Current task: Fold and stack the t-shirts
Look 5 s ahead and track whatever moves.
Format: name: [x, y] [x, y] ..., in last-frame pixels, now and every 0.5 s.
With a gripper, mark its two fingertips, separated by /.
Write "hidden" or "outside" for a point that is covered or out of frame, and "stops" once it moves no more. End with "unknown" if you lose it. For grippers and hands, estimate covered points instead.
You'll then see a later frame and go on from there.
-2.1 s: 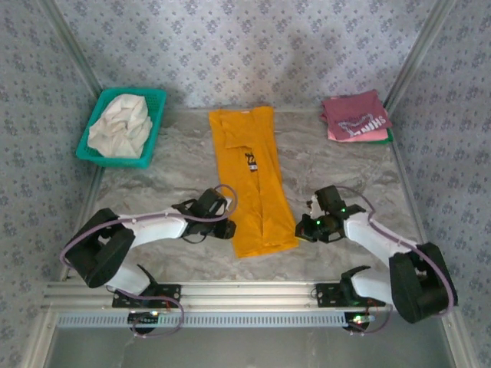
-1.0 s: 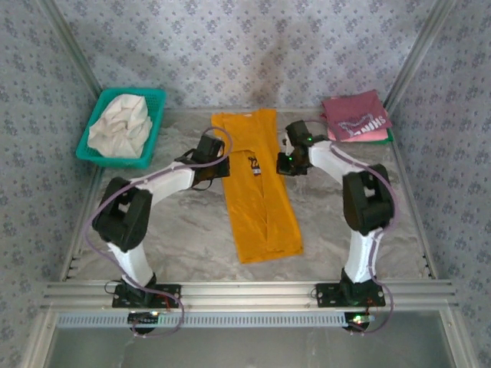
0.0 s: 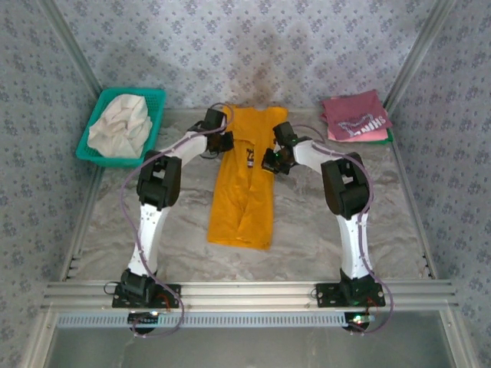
orange t-shirt: [247, 177] [260, 171] [260, 171] [260, 171] [260, 171] [260, 171] [260, 171] [259, 171] [255, 171] stops
robot's left gripper: [230, 146]/[230, 146] [227, 145]/[227, 145] [199, 138]/[220, 133] [215, 222]/[227, 218] [227, 237]/[237, 233] [228, 237]/[238, 233] [241, 234]/[250, 231] [242, 233]/[242, 233] [228, 229]/[229, 229] [227, 234]/[227, 234] [227, 234]/[227, 234]
robot's right gripper: [265, 169]/[266, 169] [279, 160]/[280, 161] [273, 155]/[284, 161] [298, 218]/[306, 225] [296, 225]/[304, 233] [288, 224]/[296, 232] [288, 224]/[296, 232] [292, 227]/[295, 230] [286, 225]/[286, 226] [278, 232]/[278, 232] [275, 228]/[283, 233]

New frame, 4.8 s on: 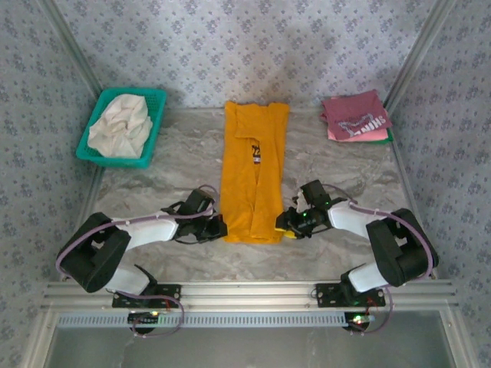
orange t-shirt: [253, 173] [253, 173] [253, 173] [253, 176] [252, 173] [252, 165] [252, 157] [252, 153] [253, 152] [254, 148] [253, 152]
robot's left gripper: [227, 234]/[227, 234] [227, 235]/[227, 235] [227, 232]/[227, 232] [230, 247]/[231, 246] [223, 199]/[223, 199] [224, 177]/[224, 177] [222, 165]/[227, 164] [211, 145]/[219, 144] [234, 174]/[237, 173] [228, 163]/[232, 162] [225, 183]/[229, 182]
robot's right gripper: [275, 228]/[283, 233] [274, 228]/[283, 234] [276, 231]/[277, 232] [276, 244]/[277, 244] [276, 203]/[276, 203] [272, 176]/[273, 176] [272, 162]/[275, 164] [276, 145]/[278, 147] [259, 176]/[260, 176] [259, 167]/[260, 167] [256, 186]/[256, 186]

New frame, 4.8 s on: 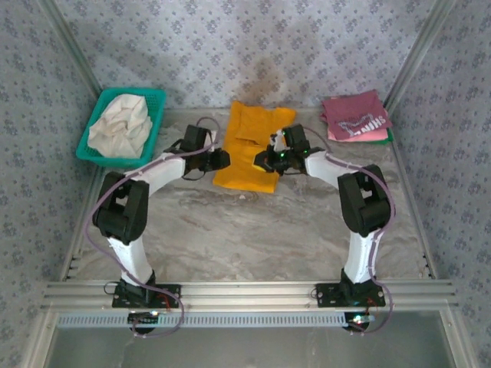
orange t-shirt: [254, 148] [253, 159] [252, 167] [252, 167] [252, 167] [252, 167] [252, 167] [252, 167] [251, 167] [250, 167] [249, 181]
robot's left gripper: [225, 163]/[229, 162] [225, 184]/[228, 183] [221, 213]/[226, 211] [205, 223]/[218, 217] [210, 225]/[221, 218] [218, 213]/[228, 207] [218, 217]/[229, 210] [224, 210]/[233, 205] [224, 207]/[231, 204] [225, 208]/[225, 208] [218, 223]/[218, 222]
robot's right gripper: [253, 164]/[253, 164] [258, 187]/[259, 187] [267, 205]/[267, 205] [287, 197]/[294, 204] [281, 204]/[288, 212] [278, 203]/[284, 211] [279, 206]/[280, 207] [279, 207]/[279, 207] [278, 206]/[279, 207] [277, 208]/[277, 208] [278, 224]/[278, 224]

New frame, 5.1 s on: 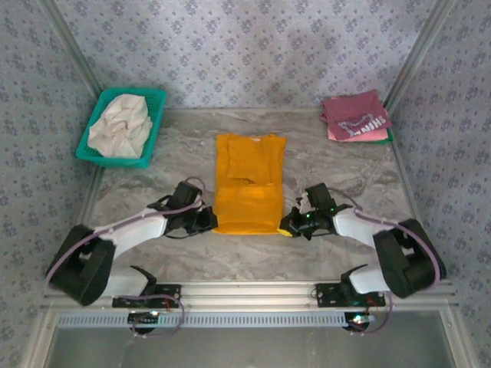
orange t-shirt: [249, 185] [249, 174] [249, 164] [250, 155] [252, 149] [255, 146] [254, 149] [253, 165] [253, 174] [253, 176] [256, 171]
robot's left gripper: [216, 225]/[216, 225] [217, 198]/[217, 198] [223, 156]/[223, 156] [222, 138]/[223, 138] [223, 119]/[233, 115] [229, 125]/[236, 123] [237, 147]/[237, 147] [236, 161]/[236, 161] [233, 166]/[233, 166] [231, 175]/[231, 175] [232, 173]/[232, 173]
robot's right gripper: [279, 229]/[279, 229] [276, 196]/[276, 196] [277, 157]/[277, 158] [278, 143]/[279, 143] [282, 128]/[285, 133] [286, 114]/[288, 117] [258, 144]/[258, 144] [260, 157]/[260, 157] [268, 158]/[275, 163] [281, 171]/[293, 181] [268, 175]/[277, 182]

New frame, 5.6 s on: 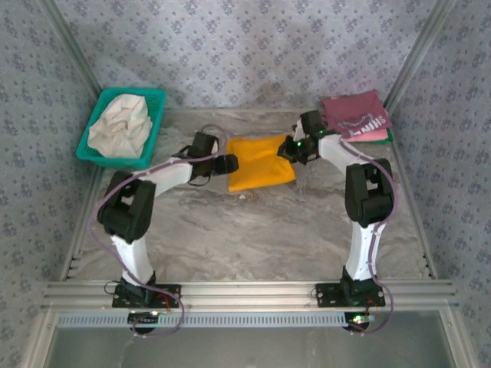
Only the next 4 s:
orange t-shirt: [261, 163] [326, 126] [326, 119] [340, 109] [347, 106] [350, 108] stops
robot's left gripper: [218, 168]/[235, 165] [201, 154]/[221, 152] [202, 161]/[222, 158] [202, 159]/[223, 157] [203, 159]/[224, 157] [197, 154]/[221, 151] [157, 155]/[185, 151] [126, 175]/[153, 169] [133, 184]/[159, 180]
robot's right gripper: [279, 156]/[280, 156] [333, 111]/[335, 111] [329, 104]/[331, 103] [359, 93]/[360, 92] [371, 98]/[372, 97] [371, 93]/[398, 87] [353, 107]/[382, 109] [332, 175]/[360, 177] [329, 181]/[355, 183]

